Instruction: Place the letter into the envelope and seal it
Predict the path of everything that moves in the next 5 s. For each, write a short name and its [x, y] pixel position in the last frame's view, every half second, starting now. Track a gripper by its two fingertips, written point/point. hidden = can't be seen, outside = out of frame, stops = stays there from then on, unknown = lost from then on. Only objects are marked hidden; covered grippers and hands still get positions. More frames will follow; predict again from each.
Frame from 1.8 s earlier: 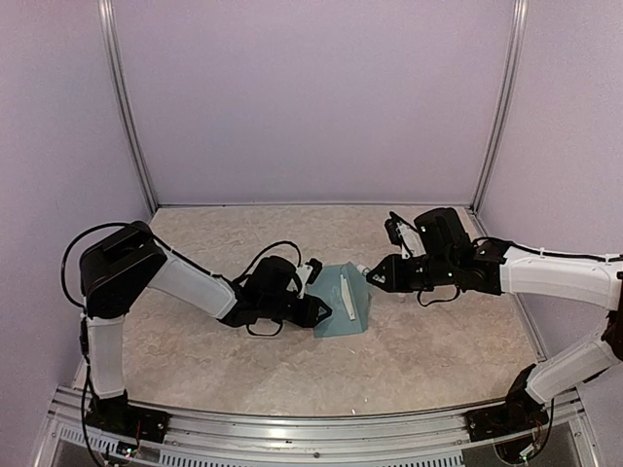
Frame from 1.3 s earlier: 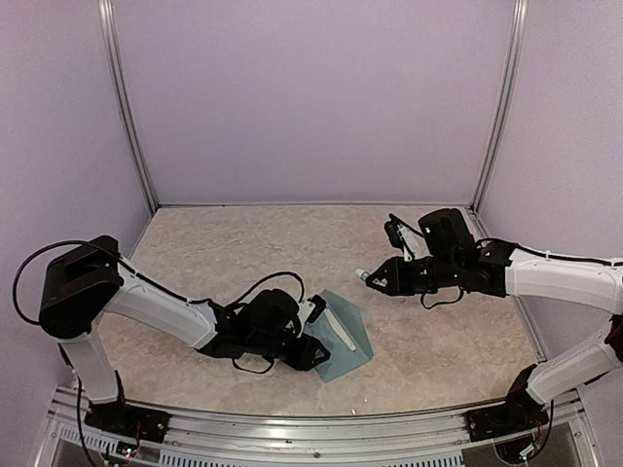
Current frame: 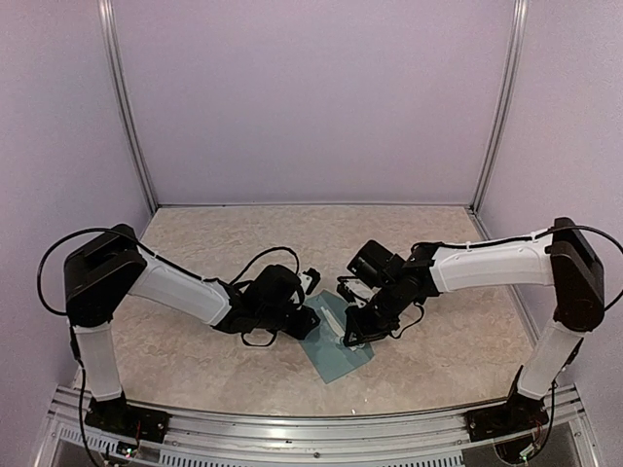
teal envelope: [334, 337] [333, 335] [331, 334] [333, 337] [332, 344] [327, 351] [319, 353] stops
folded white letter: [333, 333] [332, 332] [331, 330] [335, 334] [336, 342] [332, 352] [325, 355] stops
white and green glue stick: [351, 343] [345, 335] [339, 327] [341, 327] [345, 335] [343, 347] [337, 358] [335, 358] [338, 349] [339, 340] [334, 344]
robot's left gripper: [310, 318]/[318, 322] [311, 318]/[316, 320] [312, 317]/[316, 319] [311, 315]/[315, 317] [308, 311]/[312, 312] [319, 323]/[324, 325] stops
robot's right gripper: [346, 344]/[352, 342] [344, 342]/[350, 340] [336, 330]/[342, 329] [333, 325]/[339, 324] [341, 340]/[347, 339] [339, 350]/[345, 349] [332, 360]/[338, 359] [330, 360]/[336, 359] [335, 350]/[342, 348] [339, 339]/[345, 337] [330, 350]/[335, 348]

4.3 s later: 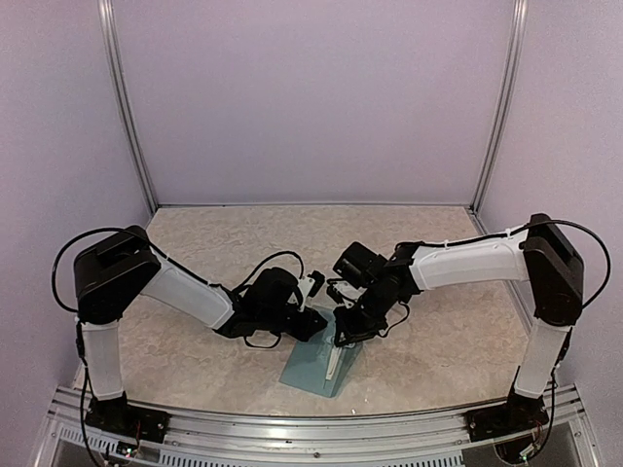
white and green glue stick: [341, 343] [337, 336] [332, 354] [337, 353] [342, 344] [340, 316] [334, 277] [329, 239] [323, 234] [319, 238] [305, 277]
robot's left gripper: [322, 324]/[326, 325] [322, 323]/[325, 324] [322, 323]/[325, 324] [322, 323]/[325, 325] [322, 323]/[325, 325] [302, 295]/[312, 297] [295, 237]/[316, 226] [311, 234]/[322, 225] [317, 228]/[324, 221] [321, 227]/[324, 224] [304, 262]/[309, 261]
robot's right gripper: [338, 343]/[344, 342] [333, 337]/[339, 336] [329, 355]/[335, 354] [333, 359]/[338, 357] [339, 344]/[345, 342] [345, 310]/[351, 309] [334, 245]/[339, 244] [322, 231]/[327, 228] [314, 241]/[319, 237] [313, 245]/[322, 238] [351, 270]/[373, 266]

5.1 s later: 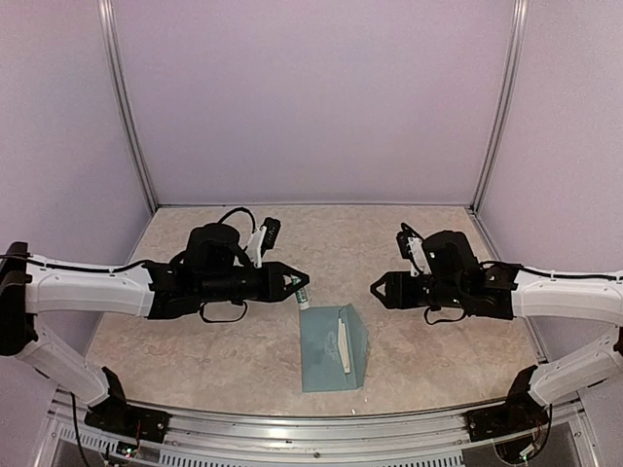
teal envelope: [333, 348] [333, 348] [333, 348] [333, 347] [333, 347] [333, 347] [333, 346] [333, 342] [332, 338] stops
white and green glue stick: [300, 292] [299, 321] [305, 335] [311, 337] [311, 337] [314, 334] [319, 328] [320, 327] [316, 321] [306, 306] [314, 302]
robot's left gripper: [302, 279]/[307, 279] [302, 311]/[307, 312] [307, 328]/[313, 329] [314, 327]/[319, 328] [314, 327]/[320, 328] [317, 324]/[322, 326] [324, 317]/[330, 319] [324, 316]/[330, 318] [323, 314]/[328, 316] [309, 291]/[315, 292] [315, 292]/[320, 292]
robot's right gripper: [371, 290]/[392, 289] [382, 332]/[392, 332] [369, 333]/[376, 333] [347, 337]/[349, 337] [339, 347]/[339, 347] [336, 347]/[336, 347] [336, 343]/[336, 343] [339, 334]/[339, 334] [332, 326]/[332, 326] stops

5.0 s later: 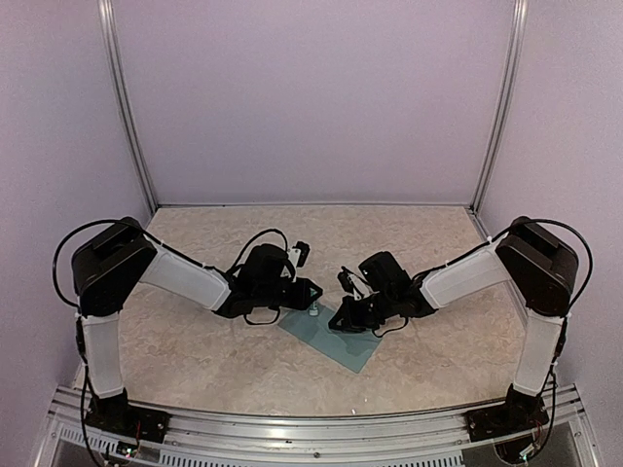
white and green glue stick: [313, 302] [314, 302] [313, 302] [313, 302] [312, 301] [311, 300] [306, 286] [300, 244] [308, 259] [310, 260] [311, 250]
robot's left gripper: [315, 292]/[320, 293] [314, 291]/[319, 292] [314, 291]/[319, 292] [313, 291]/[319, 292] [313, 291]/[318, 292] [310, 290]/[316, 291] [304, 281]/[310, 282] [303, 232]/[308, 233] [317, 247]/[319, 250] stops
robot's right gripper: [331, 325]/[331, 325] [338, 330]/[338, 330] [334, 328]/[334, 328] [327, 327]/[327, 327] [336, 331]/[336, 331] [323, 327]/[323, 327] [329, 317]/[339, 317] [334, 283]/[339, 272] [313, 289]/[304, 274] [305, 291]/[302, 288] [305, 280]/[303, 276]

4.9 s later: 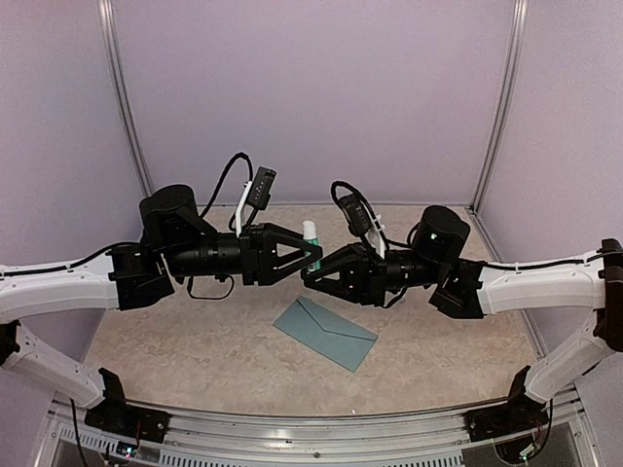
white and green glue stick: [311, 250] [309, 253] [296, 238] [291, 297] [283, 321] hidden hidden hidden [241, 279] [237, 274] [233, 268]
robot's left gripper: [317, 244]/[321, 252] [314, 245]/[316, 247] [292, 224]/[297, 224] [292, 228]/[294, 227] [260, 224]/[268, 223] [273, 306]/[291, 313] [276, 314]/[291, 323] [270, 303]/[287, 313] [231, 265]/[259, 270] [226, 264]/[253, 268] [229, 262]/[243, 264]
robot's right gripper: [305, 281]/[303, 277] [302, 281]/[302, 277] [291, 250]/[296, 247] [292, 255]/[314, 246] [321, 262]/[336, 251] [328, 267]/[343, 259] [331, 272]/[345, 264] [330, 272]/[344, 264] [328, 274]/[340, 265] [327, 276]/[339, 268] [329, 281]/[340, 272]

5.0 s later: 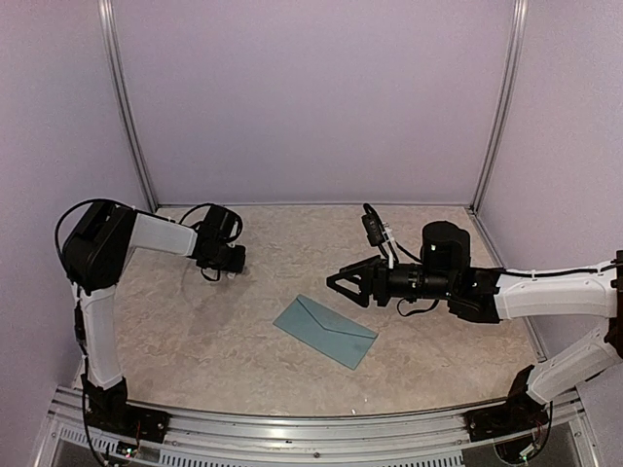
white and green glue stick: [233, 268] [238, 262] [261, 219] [276, 219] [285, 225] [287, 233] [288, 241] [290, 250] [288, 239] [277, 237] [280, 231]
robot's left gripper: [230, 262]/[243, 264] [233, 271]/[240, 271] [261, 212]/[267, 211] [288, 217]/[291, 218] [290, 213]/[291, 214] [291, 218]/[292, 219] [290, 223]/[294, 227] [295, 238]/[297, 241] [294, 233]/[297, 234] [271, 225]/[276, 223] [279, 222]/[283, 220]
robot's right gripper: [329, 281]/[340, 272] [330, 279]/[342, 271] [320, 282]/[327, 271] [289, 267]/[290, 255] [280, 261]/[279, 252] [275, 256]/[274, 251] [275, 261]/[274, 257] [285, 279]/[285, 275] [292, 267]/[295, 263] [276, 252]/[282, 249] [296, 259]/[311, 244]

